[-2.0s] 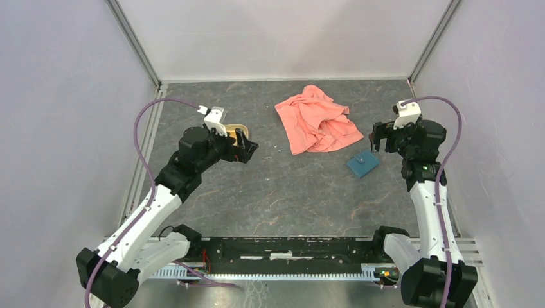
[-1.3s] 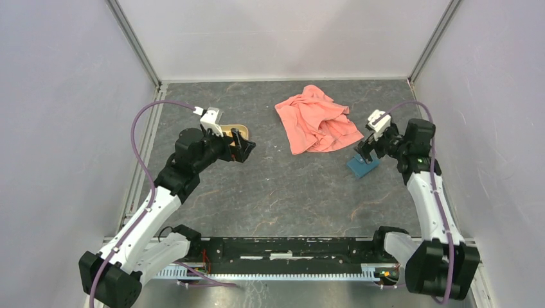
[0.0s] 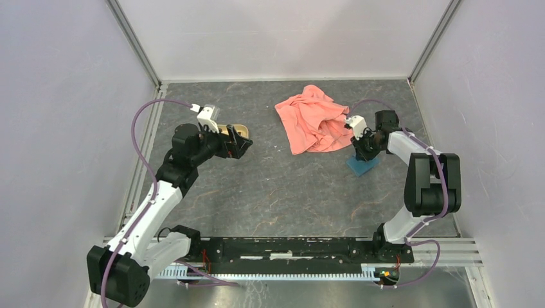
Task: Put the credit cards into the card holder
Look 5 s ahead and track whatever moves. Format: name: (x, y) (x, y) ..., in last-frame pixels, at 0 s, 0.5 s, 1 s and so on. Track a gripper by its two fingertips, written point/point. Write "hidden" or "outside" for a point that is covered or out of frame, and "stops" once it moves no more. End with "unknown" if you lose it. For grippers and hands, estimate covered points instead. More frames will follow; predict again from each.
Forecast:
blue card holder: (363, 163) (347, 171) (331, 179) (317, 186) (319, 188) (319, 193) (315, 194) (312, 191) (313, 187) (316, 185) (317, 181)
robot's left gripper: (233, 137)/(251, 141) (262, 153)/(274, 156) (287, 187)/(298, 189) (300, 179)/(309, 175) (304, 179)/(308, 178) (307, 182)/(307, 182) (307, 182)/(307, 182) (303, 180)/(303, 180) (301, 181)/(301, 181) (300, 182)/(300, 182) (294, 179)/(295, 179)
robot's right gripper: (358, 157)/(359, 156) (347, 160)/(347, 160) (323, 178)/(323, 177) (317, 185)/(316, 184) (315, 187)/(315, 186) (305, 202)/(301, 190) (314, 195)/(312, 174) (314, 206)/(313, 183) (318, 190)/(322, 171) (329, 180)/(331, 176) (329, 173)/(329, 173)

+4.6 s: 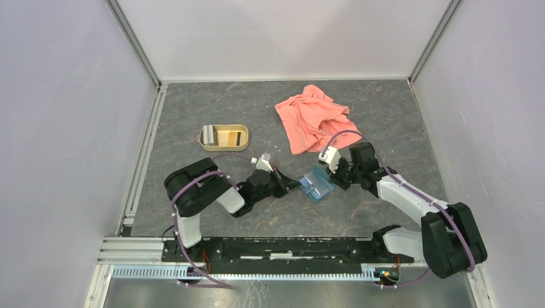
robot's left gripper: (300, 183)/(300, 183) (292, 178)/(296, 176) (298, 166)/(304, 164) (302, 170)/(308, 168) (317, 169)/(320, 168) (324, 166)/(327, 164) (316, 161)/(321, 160) (321, 165)/(327, 164) (322, 167)/(327, 166) (319, 162)/(326, 162) (299, 177)/(307, 177)
robot's right gripper: (329, 179)/(329, 179) (331, 169)/(331, 169) (331, 169)/(331, 169) (330, 170)/(330, 170) (328, 173)/(329, 173) (323, 184)/(330, 170) (331, 169)/(338, 160) (341, 172)/(343, 170) (334, 166)/(334, 166) (337, 176)/(337, 176) (336, 177)/(336, 177)

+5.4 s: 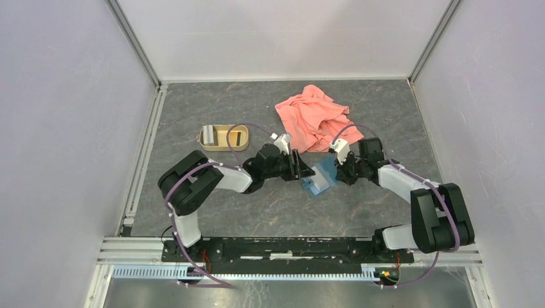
robot's left gripper: (307, 174)/(315, 173) (320, 181)/(329, 180) (311, 181)/(322, 179) (303, 180)/(315, 177) (308, 176)/(320, 175) (309, 180)/(321, 178) (311, 181)/(321, 178) (311, 181)/(320, 179) stops

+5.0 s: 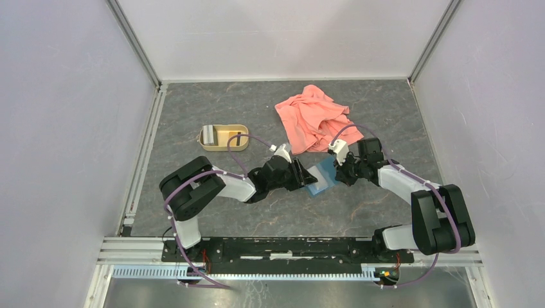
robot's left gripper: (310, 182)/(317, 180) (313, 182)/(319, 180) (312, 186)/(318, 183) (314, 186)/(320, 183) (314, 185)/(318, 183) (315, 181)/(319, 179) (323, 172)/(327, 170) (328, 164)/(333, 162) (327, 165)/(332, 162) (319, 159)/(326, 158) (289, 151)/(304, 154)
robot's right gripper: (335, 178)/(335, 178) (335, 178)/(335, 178) (335, 178)/(335, 178) (335, 178)/(335, 178) (335, 178)/(335, 178) (335, 178)/(335, 178) (333, 179)/(335, 175) (338, 171)/(341, 166) (336, 177)/(336, 177) (333, 178)/(334, 177) (329, 170)/(330, 166)

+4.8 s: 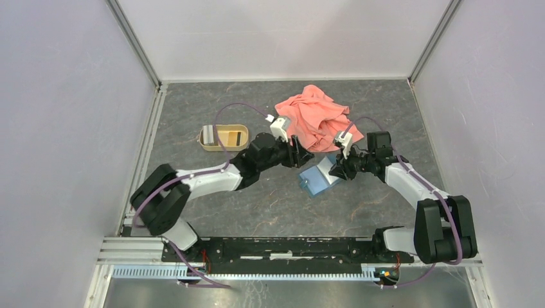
robot's left gripper: (303, 153)/(313, 155) (256, 142)/(274, 142) (236, 139)/(255, 137) (223, 135)/(244, 136) (209, 132)/(231, 136) (197, 126)/(216, 131) (197, 130)/(216, 134) (198, 133)/(215, 136) (199, 131)/(213, 133) (203, 130)/(211, 131) (210, 130)/(210, 130)

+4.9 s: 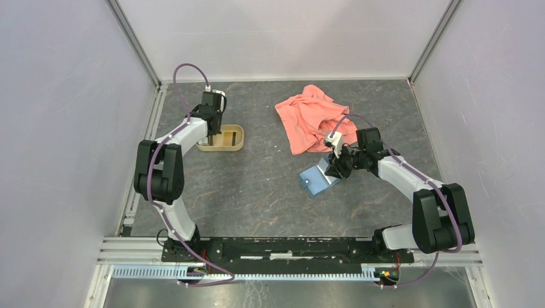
black credit card: (210, 137) (216, 138) (264, 146) (299, 148) (304, 142) (309, 147) (308, 157) (306, 165) stops
robot's left gripper: (209, 130)/(209, 130) (213, 131)/(213, 131) (246, 119)/(246, 119) (297, 141)/(297, 141) (303, 140)/(303, 140) (308, 141)/(308, 141) (290, 141)/(293, 145) (300, 163)/(303, 169) (304, 165)/(304, 165) stops
robot's right gripper: (325, 173)/(327, 170) (325, 173)/(327, 170) (323, 169)/(325, 164) (316, 162)/(318, 155) (312, 150)/(313, 143) (310, 142)/(310, 142) (311, 157)/(311, 157) (307, 164)/(307, 164) (307, 166)/(307, 162) (307, 158)/(307, 156) (307, 157)/(307, 157)

